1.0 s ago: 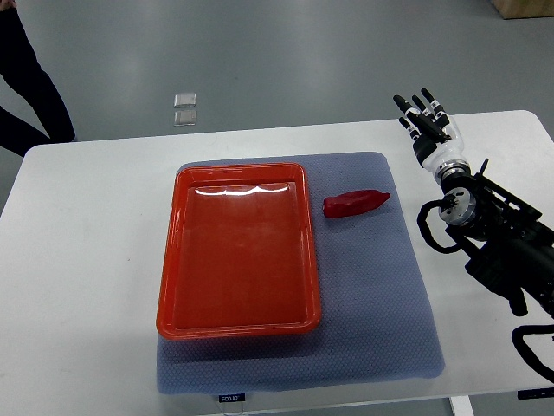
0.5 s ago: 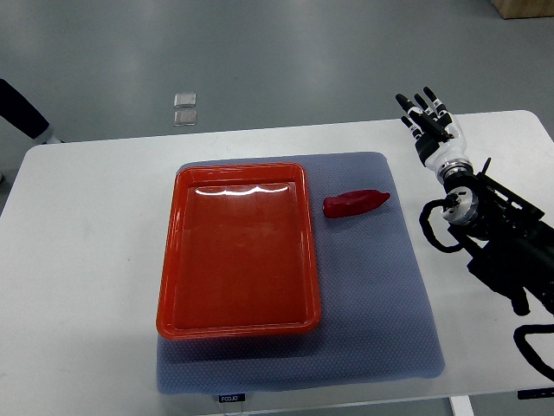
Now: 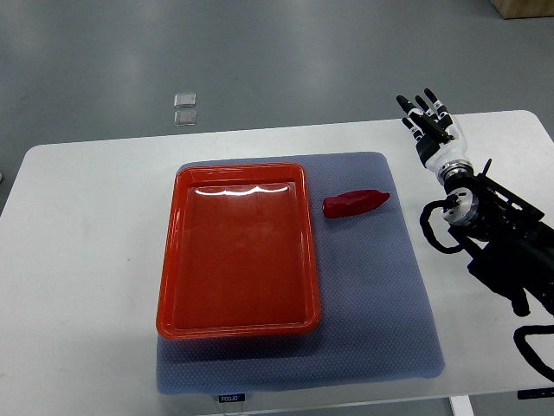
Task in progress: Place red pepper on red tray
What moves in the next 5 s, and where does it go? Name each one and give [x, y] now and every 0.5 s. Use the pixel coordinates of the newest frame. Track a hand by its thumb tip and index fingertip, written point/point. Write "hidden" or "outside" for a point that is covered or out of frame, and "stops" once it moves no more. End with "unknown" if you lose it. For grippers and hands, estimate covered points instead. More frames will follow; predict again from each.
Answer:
red pepper: [355, 204] [355, 204] [355, 204] [355, 204] [355, 204] [355, 204] [355, 204] [355, 204] [354, 204] [353, 200] [330, 160]
white and black robot hand: [412, 114]/[427, 89] [434, 102]/[449, 78] [400, 106]/[397, 59] [366, 111]/[345, 41] [378, 177]/[336, 133] [369, 207]/[329, 167] [363, 222]/[329, 182] [363, 222]/[335, 191] [361, 217]/[341, 193] [361, 208]/[341, 189] [339, 168]/[319, 147]

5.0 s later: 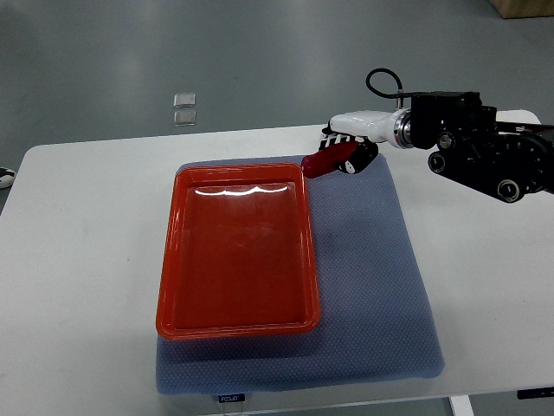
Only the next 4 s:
red pepper: [332, 159] [273, 183] [245, 222] [245, 229] stops
white and black robot hand: [340, 168]/[320, 146] [283, 193]/[262, 172] [257, 230]/[232, 208] [266, 223]/[242, 193] [288, 188]/[279, 145] [317, 150]/[320, 105] [369, 114]/[378, 96] [399, 117]/[413, 99] [401, 121]/[411, 101]

